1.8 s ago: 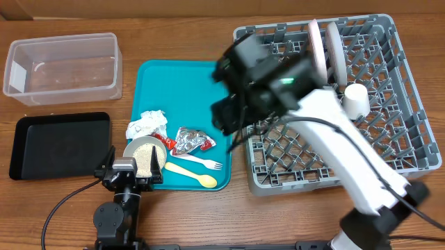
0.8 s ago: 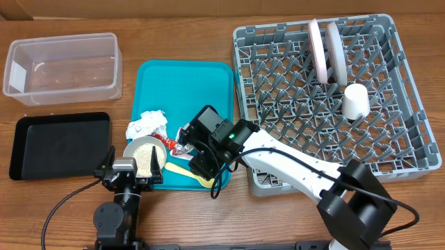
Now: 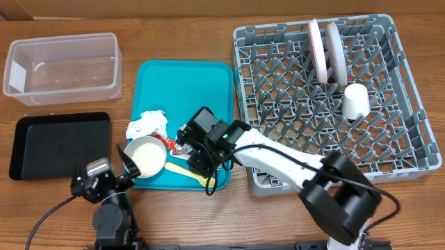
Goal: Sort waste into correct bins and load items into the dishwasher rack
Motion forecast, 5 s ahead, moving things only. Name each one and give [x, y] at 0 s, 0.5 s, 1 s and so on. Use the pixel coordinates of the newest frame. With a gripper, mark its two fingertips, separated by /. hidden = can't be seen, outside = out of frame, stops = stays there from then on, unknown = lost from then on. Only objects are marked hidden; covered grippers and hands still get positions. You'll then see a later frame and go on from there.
white plastic fork: [198, 161] [198, 161] [198, 161] [200, 160] [203, 156] [200, 140] [221, 119] [246, 100] hidden [248, 99] [248, 99]
red and silver foil wrapper: [193, 141] [193, 141] [193, 141] [194, 138] [196, 132] stops
robot's left gripper: [80, 161]/[118, 146] [59, 182]/[92, 155] stops
robot's right gripper: [193, 171]/[202, 157] [193, 167]/[202, 155] [196, 162]/[200, 157] [199, 160]/[203, 156] [204, 159]/[207, 156] [200, 142]/[202, 140] [246, 88]/[249, 87] [251, 89]/[259, 88] [231, 108]/[243, 103] [189, 180]/[195, 169] [192, 175]/[198, 164]

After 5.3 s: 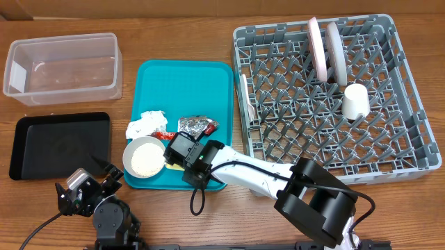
yellow plastic spoon: [193, 175] [197, 174] [198, 176] [204, 175] [202, 146] [242, 87] [253, 90] [257, 101] stops
robot's left gripper: [58, 184]/[90, 155] [58, 184]/[90, 155] [58, 184]/[90, 155] [58, 184]/[90, 155] [58, 184]/[90, 155] [58, 184]/[90, 155] [58, 184]/[90, 155] [58, 184]/[90, 155] [58, 184]/[90, 155] [58, 184]/[90, 155] [122, 148]/[156, 146]
robot's right gripper: [197, 174]/[200, 167] [205, 175]/[208, 168] [197, 181]/[201, 170] [208, 176]/[210, 172] [202, 157]/[203, 155] [244, 80]/[247, 79] [239, 93]/[258, 88] [253, 72]/[282, 66] [340, 87]/[392, 82] [336, 93]/[388, 89] [336, 93]/[388, 89]

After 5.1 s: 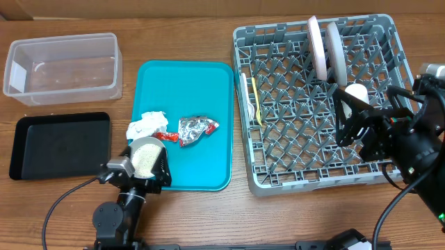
crumpled white napkin: [147, 125] [147, 125] hidden [147, 125] [147, 125] [131, 104] [97, 76] [79, 86] stops
red and silver foil wrapper: [196, 130] [196, 130] [196, 130] [196, 130] [196, 130] [196, 130] [196, 130] [196, 130] [196, 130] [193, 130] [174, 102]
robot's left gripper: [132, 148]/[164, 149] [121, 139]/[159, 135] [140, 138]/[171, 128] [130, 112]/[161, 106] [143, 122]/[163, 120] [149, 102]/[149, 102] [83, 57]/[86, 56] [106, 69]/[129, 65] [191, 103]/[216, 116] [191, 123]/[209, 133] [202, 100]/[202, 100]

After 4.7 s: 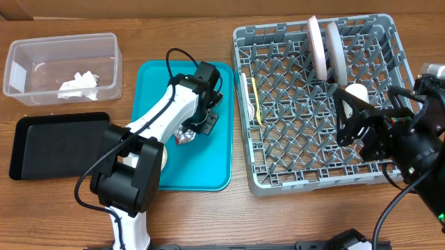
red and silver foil wrapper: [191, 130] [159, 77] hidden hidden [94, 65] [90, 59] stops
small red sauce packet: hidden [161, 134] [161, 134] [161, 134] [161, 134] [158, 133] [155, 130] [156, 126] [157, 125] [156, 127] [151, 117]
robot's left gripper: [200, 128]/[200, 128] [170, 68]/[170, 68] [88, 55]/[114, 51] [137, 87]/[160, 88] [160, 131]/[181, 131] [162, 135]/[177, 134] [170, 128]/[171, 128] [162, 115]/[178, 115] [143, 118]/[165, 120] [150, 123]/[163, 125] [155, 117]/[155, 117]

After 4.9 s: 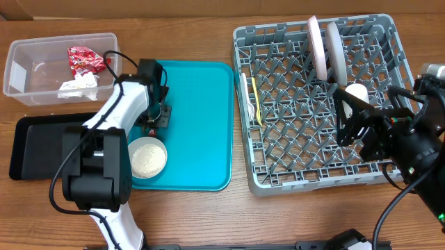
small red sauce packet: [153, 128] [142, 73] hidden [102, 74] hidden [102, 74] stops
small grey bowl: [145, 158] [145, 158] [145, 158] [145, 158] [145, 158] [145, 158] [145, 158] [146, 158] [147, 160] [137, 156] [112, 146]
white rice: [148, 160] [148, 160] [148, 160] [148, 160] [148, 160] [148, 160] [148, 160] [148, 160] [149, 162] [139, 158] [113, 150]
robot's left gripper: [156, 125]/[156, 125] [143, 68]/[143, 68] [83, 62]/[91, 59] [95, 81]/[120, 73] [146, 115]/[173, 114] [164, 155]/[186, 156] [160, 165]/[180, 165] [165, 161]/[176, 160] [169, 161]/[170, 161] [160, 154]/[160, 154] [134, 138]/[134, 138]

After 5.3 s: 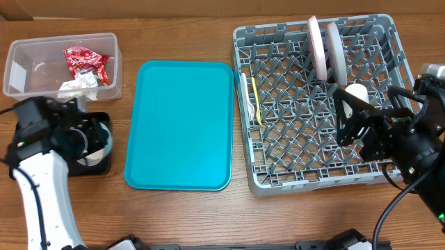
small grey bowl: [91, 143] [89, 139] [83, 136] [80, 138] [76, 134] [68, 135] [74, 140] [141, 111] [144, 26] [208, 29] [259, 31]
white rice: [91, 147] [87, 145] [82, 147] [81, 159] [82, 160] [80, 158] stops
robot's left gripper: [108, 134]/[108, 134] [103, 129]/[103, 128] [93, 131]/[93, 131] [84, 138]/[84, 138] [81, 135]/[81, 135] [70, 136]/[70, 136] [76, 138]/[76, 138] [143, 118]/[143, 118] [149, 43]/[149, 43] [213, 30]/[213, 30] [275, 38]/[275, 38]

